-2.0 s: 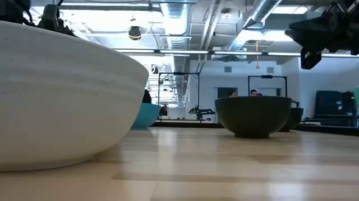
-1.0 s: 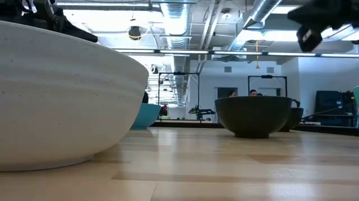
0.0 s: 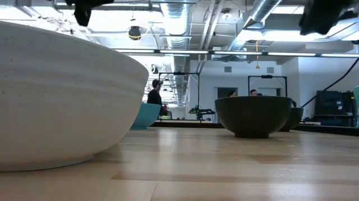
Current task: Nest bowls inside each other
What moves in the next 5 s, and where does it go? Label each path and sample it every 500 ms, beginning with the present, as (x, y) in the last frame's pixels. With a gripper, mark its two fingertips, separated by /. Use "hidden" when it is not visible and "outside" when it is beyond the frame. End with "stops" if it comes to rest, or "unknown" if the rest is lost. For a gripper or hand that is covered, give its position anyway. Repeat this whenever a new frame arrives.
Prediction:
dark grey bowl: (254, 116) (254, 116) (254, 116) (250, 106) (244, 112) (242, 115) (242, 115) (240, 113) (230, 104) (209, 108) (232, 106)
robot's right gripper: (301, 42)/(301, 42) (280, 77)/(281, 79) (271, 96)/(273, 97) (261, 114)/(263, 115) (249, 98)/(250, 98) (248, 105)/(250, 107) (236, 90)/(239, 92) (239, 101)/(240, 102) (238, 104)/(240, 106) (234, 88)/(235, 90) (244, 75)/(244, 79)

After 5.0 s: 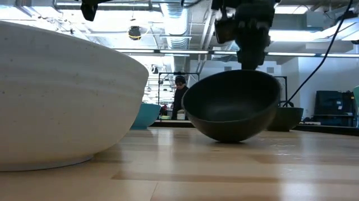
dark grey bowl: (232, 106) (232, 110) (232, 114) stops
robot's right gripper: (244, 75)/(244, 79) (247, 72)/(247, 76) (242, 79)/(242, 82) (236, 86)/(237, 88) (237, 85)/(238, 89) (227, 84)/(229, 89) (225, 85)/(227, 89) (225, 98)/(226, 101) (223, 99)/(225, 102) (224, 98)/(225, 101) (226, 114)/(227, 115)

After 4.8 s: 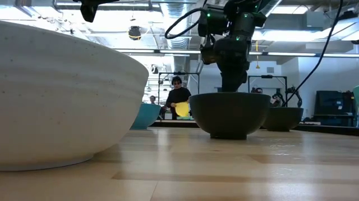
dark grey bowl: (230, 114) (228, 114) (226, 113) (226, 113) (227, 112) (227, 112) (227, 112) (227, 112) (202, 86) (162, 53) (128, 36)
robot's right gripper: (223, 100)/(225, 103) (217, 105)/(219, 107) (212, 99)/(213, 101) (220, 98)/(220, 101) (220, 91)/(219, 95) (222, 87)/(221, 90) (222, 100)/(221, 103) (214, 102)/(212, 104) (204, 114)/(204, 114) (153, 45)/(154, 45) (137, 54)/(137, 54)

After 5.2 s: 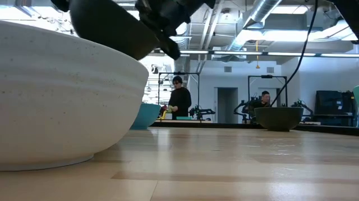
dark grey bowl: (114, 29) (120, 42) (126, 54) (149, 88) (170, 87) (172, 84) (170, 88) (169, 90) (172, 78) (174, 65) (175, 84)
green bowl: hidden hidden hidden (146, 111) (168, 113) (168, 113) (167, 112) (168, 112) (172, 112) (176, 112) (176, 112)
robot's right gripper: (130, 52)/(130, 52) (112, 69)/(113, 69) (120, 95)/(120, 95) (161, 104)/(161, 104) (177, 88)/(177, 88) (165, 80)/(165, 82) (167, 80)/(168, 85) (166, 76)/(168, 83) (176, 73)/(177, 80) (177, 78)/(177, 79) (172, 82)/(172, 83)

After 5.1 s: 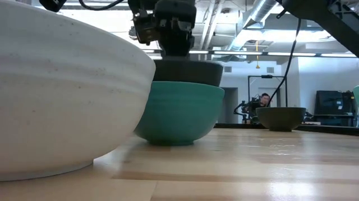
dark grey bowl: (176, 89) (177, 100) stops
robot's left gripper: outside outside outside (100, 26)/(100, 26) (140, 61)/(140, 61) (146, 78)/(146, 77) (136, 96)/(137, 93) (138, 104)/(139, 102) (138, 106)/(139, 104) (139, 114)/(139, 113) (136, 102)/(136, 102)
robot's right gripper: (172, 80)/(172, 82) (160, 77)/(162, 84) (156, 56)/(159, 70) outside outside (179, 11)/(179, 18) (162, 24)/(162, 31) (158, 28)/(160, 34) (154, 34)/(158, 38) (153, 32)/(157, 36) (160, 39)/(164, 43)

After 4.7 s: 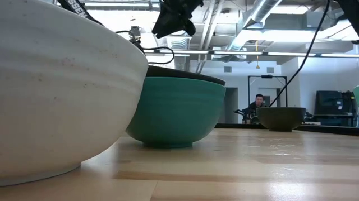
turquoise blue bowl: hidden hidden (131, 48) (150, 22) (172, 18) (170, 23) (160, 36) (162, 48) (167, 56) (169, 56) (171, 54)
robot's left gripper: (143, 108)/(143, 108) (134, 88)/(134, 88) (126, 37)/(126, 37) outside outside outside (181, 20)/(181, 20) (186, 34)/(187, 32) (197, 43)/(203, 35) (198, 49)/(205, 41) (195, 24)/(200, 16)
robot's right gripper: (153, 33)/(157, 37) (164, 37)/(168, 41) (180, 12)/(182, 17) (190, 9)/(192, 18) (239, 4)/(237, 16) (249, 10)/(245, 21) outside/(243, 11) stops

